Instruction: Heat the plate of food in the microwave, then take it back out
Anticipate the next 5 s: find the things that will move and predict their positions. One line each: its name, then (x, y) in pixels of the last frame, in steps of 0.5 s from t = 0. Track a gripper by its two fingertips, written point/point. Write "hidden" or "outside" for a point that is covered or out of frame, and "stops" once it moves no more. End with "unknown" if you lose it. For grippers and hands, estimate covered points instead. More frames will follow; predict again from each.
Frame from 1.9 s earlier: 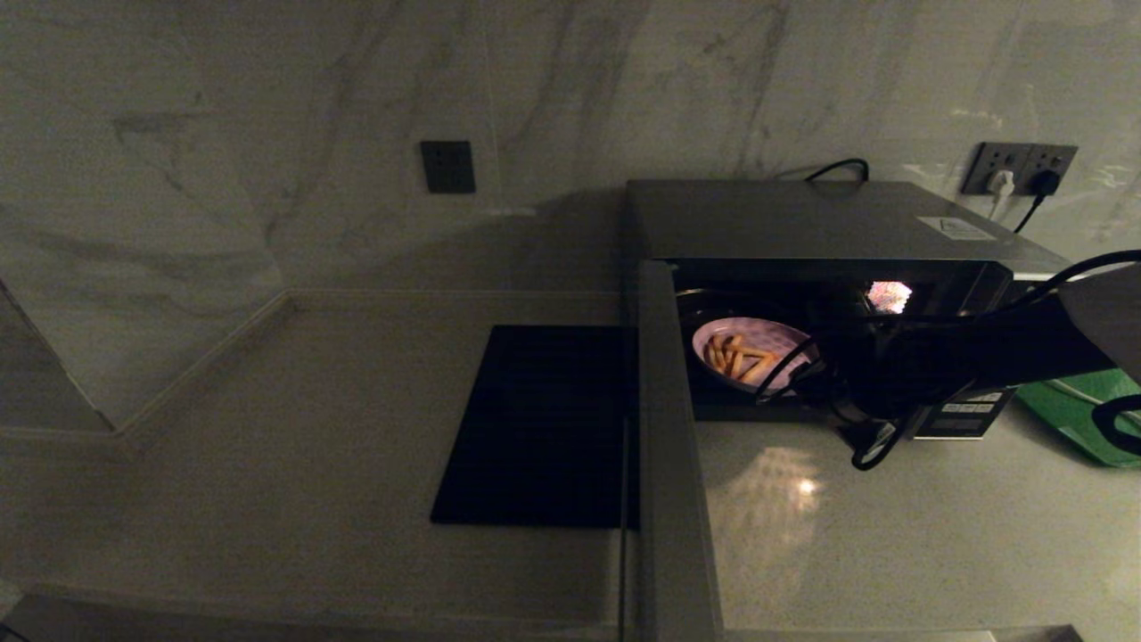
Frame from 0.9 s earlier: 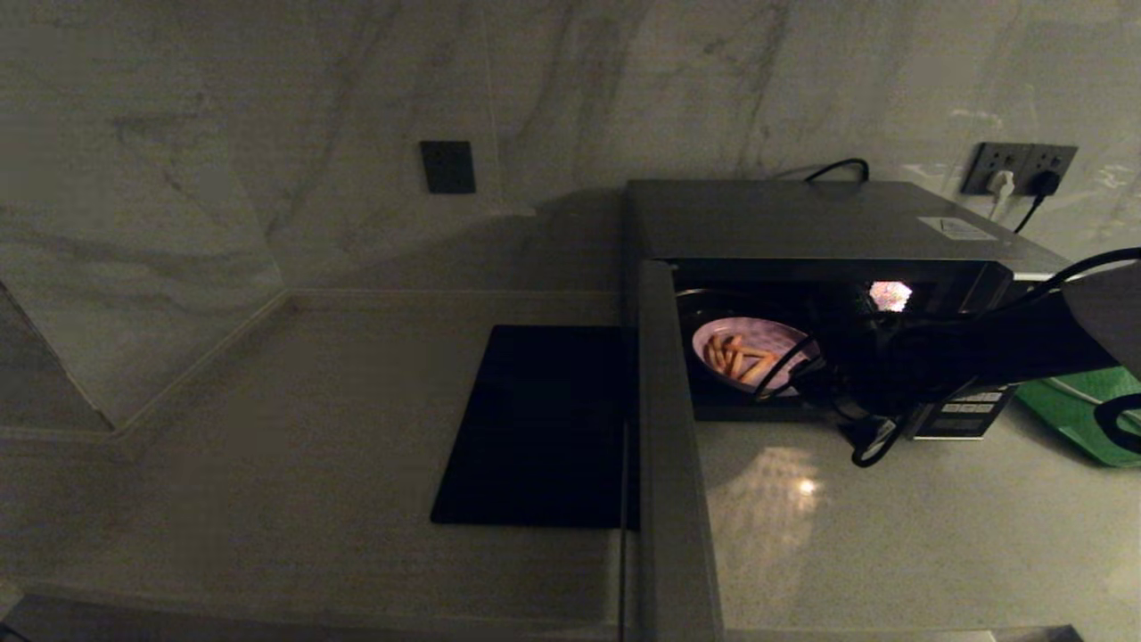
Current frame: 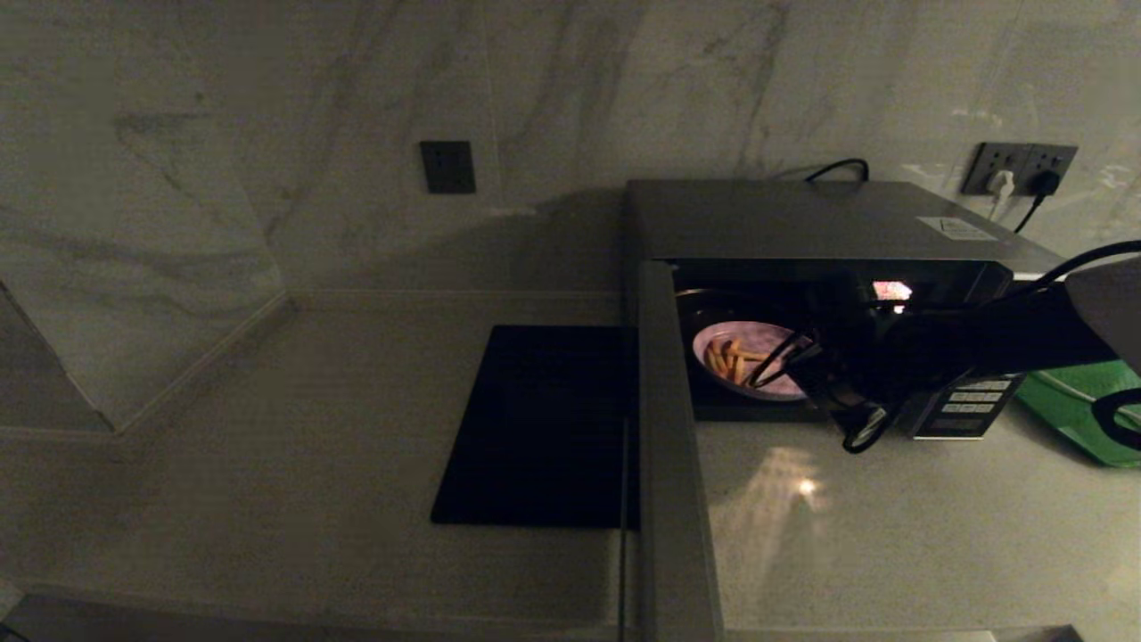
robot's right gripper: (789, 375)/(841, 428) (785, 378)/(836, 430) (792, 389)/(846, 442) (800, 369)/(854, 424) (797, 373)/(849, 427) (796, 386)/(850, 441) (796, 392)/(850, 446) (802, 398)/(842, 439) (819, 413)/(820, 415) (824, 406)/(825, 407) (832, 403)/(834, 405)

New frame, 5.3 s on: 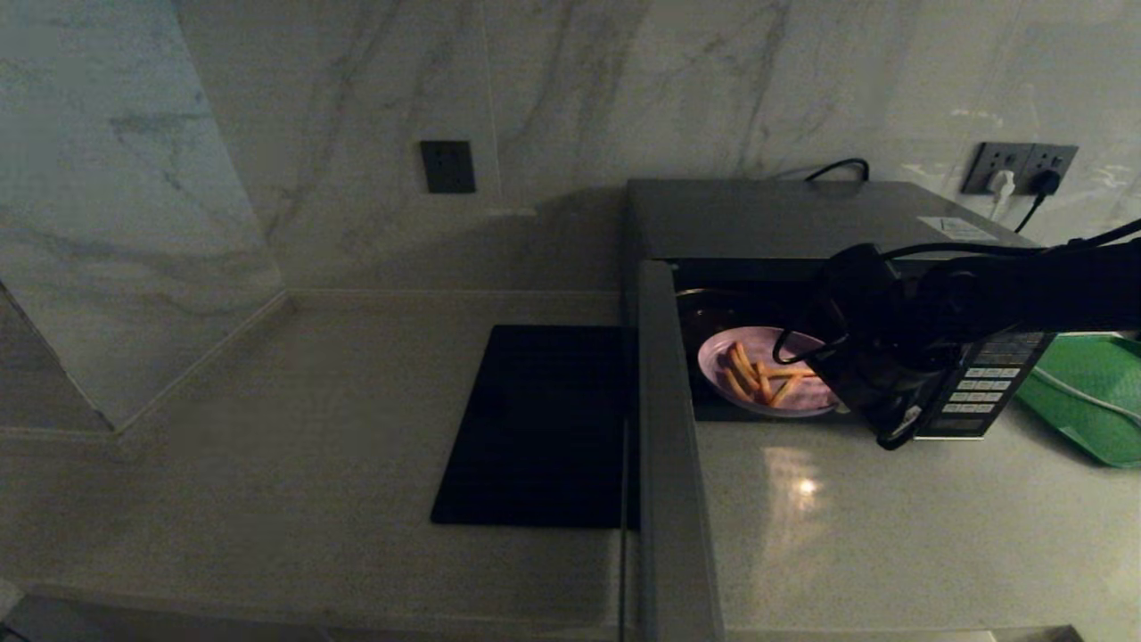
purple plate of fries: (772, 371) (799, 391) (861, 419) (968, 431) (1081, 441) (1138, 484) (1139, 513) (1139, 527) (1139, 533) stops
robot's right gripper: (839, 408)/(841, 409) (874, 431)/(876, 432) (950, 464)/(952, 466) (1086, 505)/(1089, 508) outside outside outside outside outside outside outside

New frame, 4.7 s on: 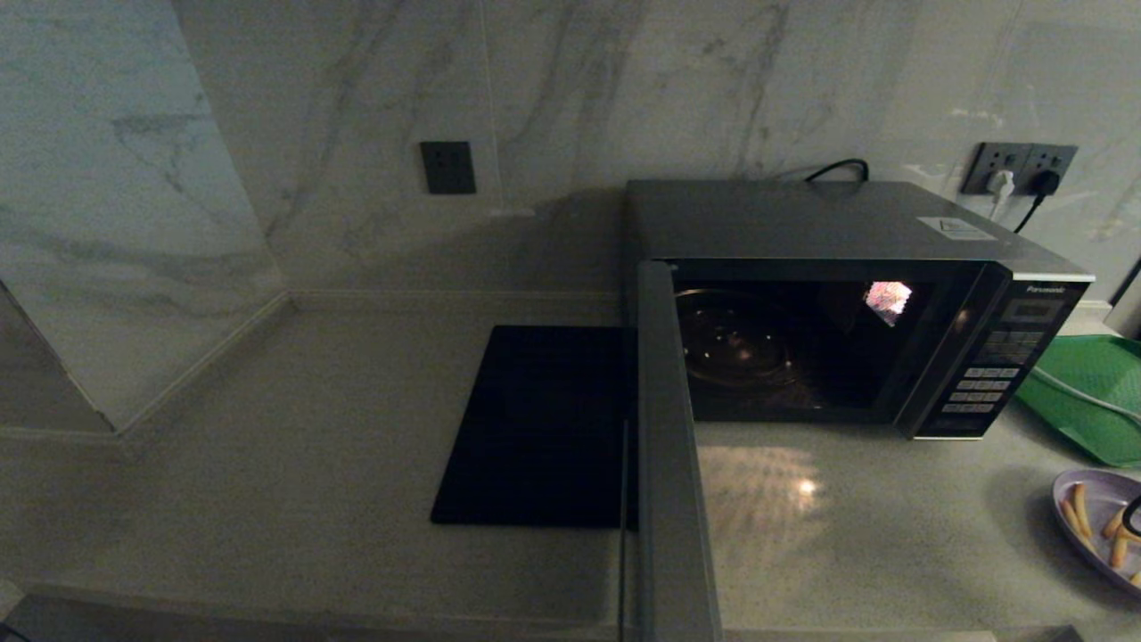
black and silver microwave door: (665, 473) (665, 473) (665, 473) (665, 473) (665, 473) (665, 473) (665, 473) (665, 473) (665, 473) (677, 474) (775, 462)
robot's right gripper: outside outside outside outside outside (1026, 338)/(1029, 339) (746, 366)/(750, 368) (632, 440)/(636, 441) (607, 478)/(611, 478) (625, 484)/(629, 484) (736, 418)/(739, 419)

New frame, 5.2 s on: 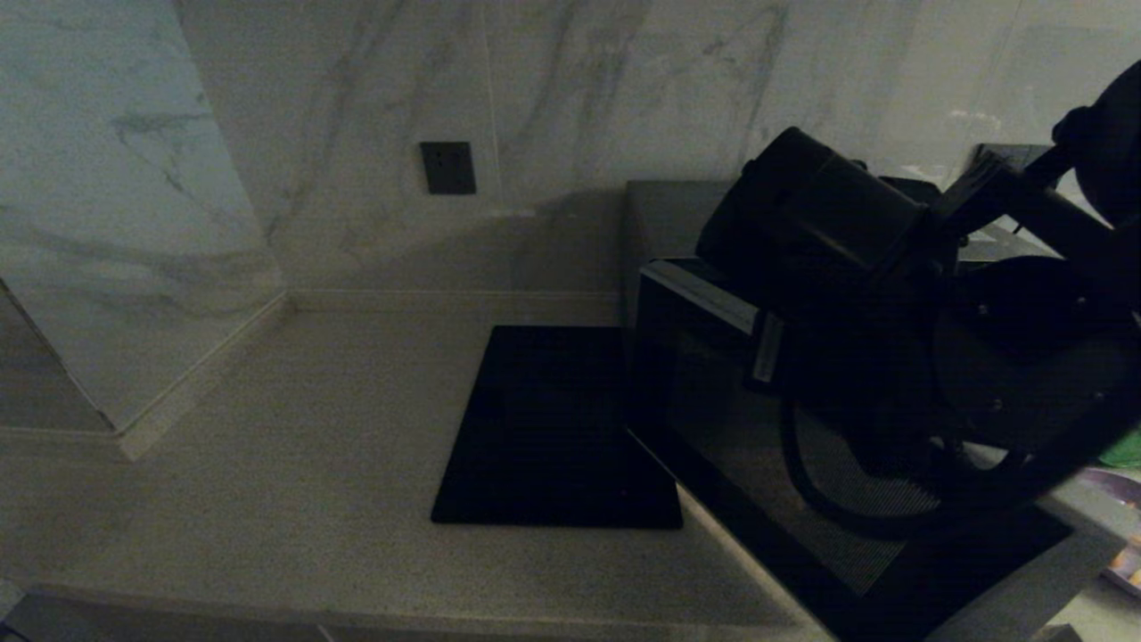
black and silver microwave door: (822, 457) (831, 415) (838, 377) (823, 355) stops
robot's right gripper: (808, 379)/(812, 379) (908, 348)/(911, 348) (927, 336)/(929, 337) (928, 326)/(930, 327) (933, 312)/(935, 313) (1028, 315)/(1031, 317) outside (1096, 446)/(1099, 448) (1033, 427)/(1035, 428) (1011, 467)/(1013, 468) (997, 463)/(999, 464)

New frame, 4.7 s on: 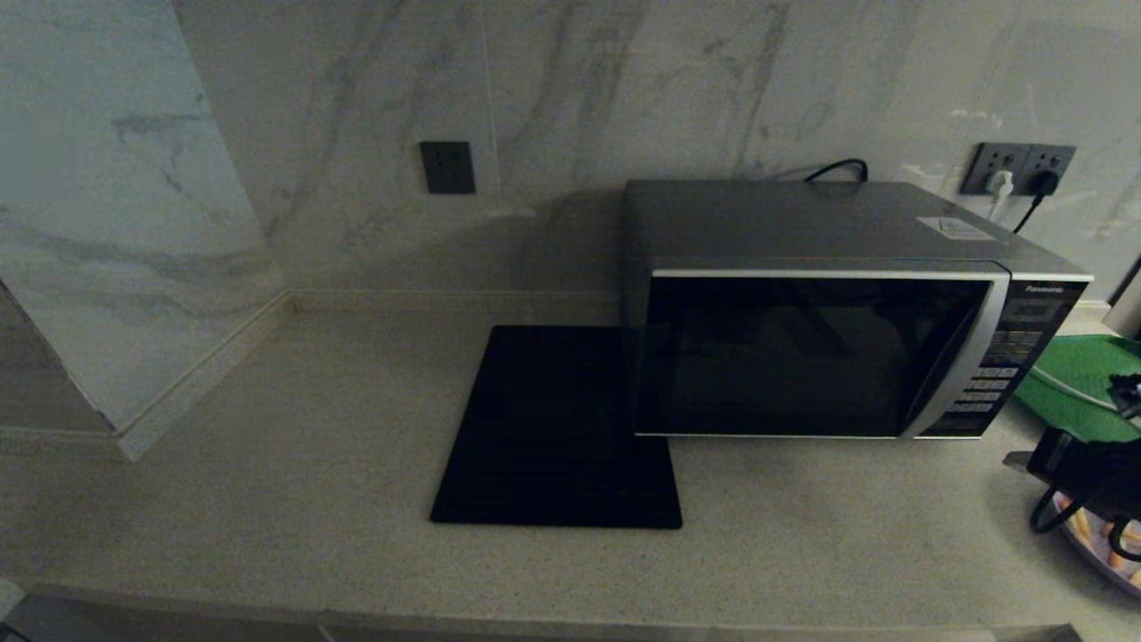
robot's right gripper: (1009, 466)/(1011, 467) (991, 452)/(992, 453) (982, 455)/(984, 456) (979, 475)/(981, 476) (986, 500)/(987, 500) (1061, 552)/(1063, 553) outside outside outside stops

